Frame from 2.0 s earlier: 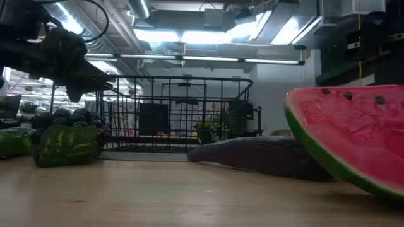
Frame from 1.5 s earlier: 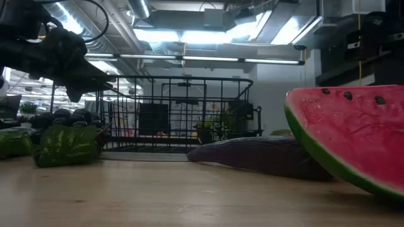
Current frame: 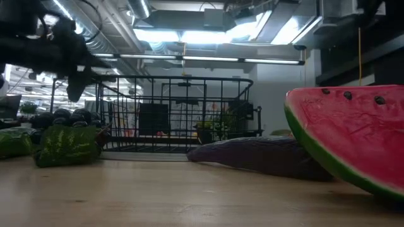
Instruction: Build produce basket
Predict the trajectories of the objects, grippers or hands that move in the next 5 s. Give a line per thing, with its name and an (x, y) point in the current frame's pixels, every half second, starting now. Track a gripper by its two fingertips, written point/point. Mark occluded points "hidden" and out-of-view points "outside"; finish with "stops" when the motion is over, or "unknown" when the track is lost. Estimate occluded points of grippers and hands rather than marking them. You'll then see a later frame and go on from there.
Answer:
robot's left gripper: (115, 75)/(115, 65) (109, 55)/(111, 46) stops
robot's right gripper: outside outside/(339, 2) outside (268, 67)/(280, 66) (330, 109)/(345, 104) (359, 128)/(374, 120) (325, 142)/(341, 139) (304, 126)/(314, 128) (358, 121)/(361, 125) (378, 122)/(380, 115) (313, 136)/(322, 135)

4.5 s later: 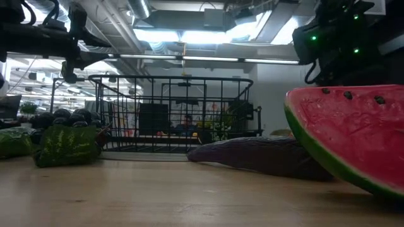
yellow pear: hidden (288, 134) (271, 134) (267, 134) (268, 134) (268, 133) (269, 133) (268, 133) (264, 132) (261, 132) (266, 119)
robot's left gripper: (109, 53)/(111, 45) (109, 53)/(111, 45) (109, 54)/(111, 45) (109, 55)/(111, 46) (109, 55)/(111, 46) (109, 55)/(111, 46) (109, 56)/(111, 47) (109, 61)/(112, 53) stops
robot's right gripper: (378, 122)/(380, 115) (313, 136)/(322, 135) (291, 156)/(293, 148) (276, 149)/(276, 149) (298, 125)/(294, 125) (260, 132)/(260, 125) (274, 146)/(270, 143) (293, 148)/(284, 148) (277, 147)/(269, 145) (277, 159)/(269, 156) (288, 158)/(287, 158)

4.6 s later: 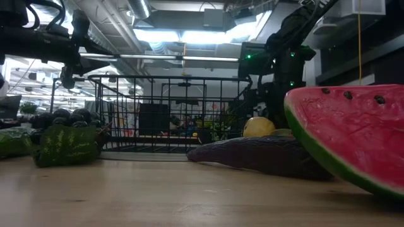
yellow pear: (260, 132) (267, 115) (275, 98) (282, 81) (230, 32) (183, 83) (164, 129) stops
large oranges with leaves: (297, 149) (297, 149) (297, 149) (297, 149) (297, 149) (297, 149) (297, 149) (297, 149) (297, 149) (295, 145) (288, 124)
robot's left gripper: (109, 61)/(112, 52) (109, 61)/(112, 53) (109, 61)/(112, 53) (109, 61)/(112, 52) (109, 61)/(112, 52) (109, 61)/(112, 52) (110, 60)/(113, 52) (112, 59)/(114, 50) (115, 53)/(116, 43) stops
robot's right gripper: (276, 159)/(270, 156) (294, 157)/(294, 157) (320, 132)/(320, 132) (298, 69)/(298, 69) (238, 10)/(238, 10) (202, 1)/(204, 8) outside/(240, 8) (303, 38)/(302, 51) (308, 111)/(306, 114) (302, 140)/(299, 139) (294, 126)/(294, 126)

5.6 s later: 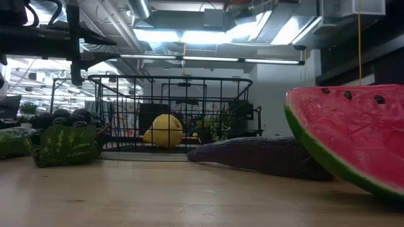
robot's left gripper: (116, 53)/(116, 43) (116, 53)/(116, 43) (116, 53)/(116, 43) (114, 26)/(109, 13) outside outside outside outside outside outside outside
robot's right gripper: outside outside outside outside outside (304, 87)/(316, 94) (250, 74)/(275, 93) (237, 74)/(264, 92) (228, 75)/(254, 90) (221, 70)/(247, 87) (218, 69)/(244, 86)

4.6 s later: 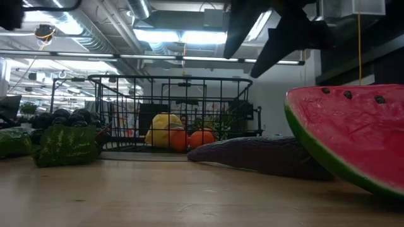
yellow pear: (166, 131) (166, 131) (166, 131) (166, 131) (166, 131) (166, 131) (166, 131) (166, 131) (166, 131) (164, 130) (155, 130)
cluster of small tangerines: hidden hidden hidden hidden hidden hidden hidden (114, 16) (134, 26) (161, 47) (162, 81)
robot's left gripper: outside outside outside outside outside outside outside outside (150, 27)/(150, 27) (170, 36)/(170, 36) (168, 50)/(169, 48)
robot's right gripper: (219, 70)/(245, 86) (218, 69)/(244, 86) (215, 67)/(241, 84) (215, 66)/(241, 84) (215, 67)/(241, 84) (215, 67)/(241, 84) (213, 65)/(239, 83) (188, 43)/(216, 68) (184, 38)/(212, 65) (188, 37)/(216, 64) (190, 39)/(218, 66)

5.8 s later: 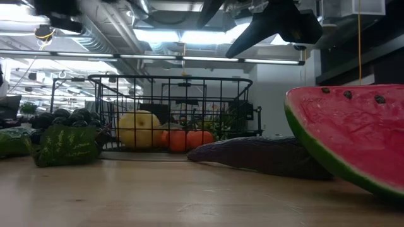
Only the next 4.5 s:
robot's left gripper: (31, 13)/outside outside outside outside outside outside outside outside outside outside
robot's right gripper: (193, 41)/(220, 67) (193, 41)/(220, 67) (193, 41)/(220, 67) (195, 43)/(223, 69) (213, 34)/(237, 66) (296, 27)/(308, 68) outside/(374, 48) outside outside outside

